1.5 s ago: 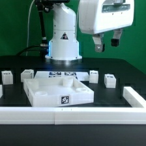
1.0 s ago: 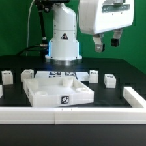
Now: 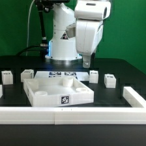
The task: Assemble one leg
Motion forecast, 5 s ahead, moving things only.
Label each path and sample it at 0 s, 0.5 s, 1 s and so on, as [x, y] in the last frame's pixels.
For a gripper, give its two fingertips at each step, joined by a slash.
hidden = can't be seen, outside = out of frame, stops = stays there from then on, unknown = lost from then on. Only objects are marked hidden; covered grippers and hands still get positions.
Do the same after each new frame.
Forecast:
white square tabletop: [58, 91] [58, 91] [58, 91] [58, 91] [58, 91] [58, 91] [58, 91] [57, 92] [70, 94] [90, 99] [103, 100]
gripper: [87, 66]/[91, 59] [84, 68]/[83, 62] [71, 71]/[67, 64] [66, 73]/[60, 67] [50, 79]/[44, 73] [50, 87]/[45, 79] [48, 84]/[47, 82] [47, 83]/[47, 82] [59, 84]/[59, 84] [82, 90]/[81, 89] [95, 91]/[95, 90]

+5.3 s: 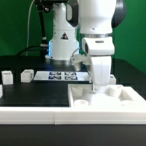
gripper: [95, 91]/[95, 90] [97, 94]/[93, 87] [97, 94]/[93, 86] [100, 77]/[97, 71] [97, 78]/[100, 72] [99, 77]/[114, 74] [101, 77]/[120, 74] [102, 78]/[122, 76] [103, 78]/[123, 75] [104, 77]/[123, 75] [103, 79]/[122, 77]

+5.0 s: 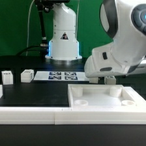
white table leg with tags: [110, 81] [110, 81] [111, 81] [111, 81] [113, 61] [112, 57] [111, 62] [113, 64] [117, 58] [121, 58] [123, 60]
gripper: [103, 79]/[122, 77] [102, 82]/[121, 80] [108, 82]/[116, 81] [108, 82]/[116, 81] [110, 60]/[119, 58] [109, 56]/[118, 55] [107, 60]/[117, 59] [109, 58]/[118, 57] [110, 50]/[120, 50] [114, 49]/[125, 48] [119, 51]/[130, 51]

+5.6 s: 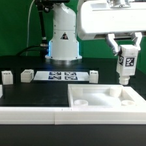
white table leg with tags: [127, 63] [129, 71] [130, 79] [131, 86] [131, 90] stops
gripper: [121, 54]/[133, 53] [123, 61]/[134, 60] [123, 73]/[135, 72] [125, 78]/[136, 76] [124, 82]/[136, 80] [118, 83]/[141, 80] [118, 81]/[143, 78] [120, 76]/[145, 73] [116, 78]/[141, 74] [119, 79]/[144, 75] [125, 78]/[137, 76]

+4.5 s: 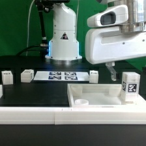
gripper: [119, 79]/[144, 75] [125, 78]/[137, 76] [124, 78]/[137, 77] [124, 79]/[137, 78] [126, 79]/[136, 79] [127, 78]/[135, 79] [121, 79]/[144, 80] [121, 81]/outside [120, 83]/outside [123, 83]/[144, 80] [126, 83]/[138, 81]

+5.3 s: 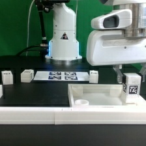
gripper: [125, 82]/[137, 82] [125, 83]/[138, 83] [127, 83]/[138, 84] [129, 83]/[137, 85] [124, 82]/[142, 86] [121, 82]/outside [119, 85]/outside [120, 85]/outside [126, 85]/[138, 85] [125, 84]/[139, 84] [126, 85]/[138, 87]

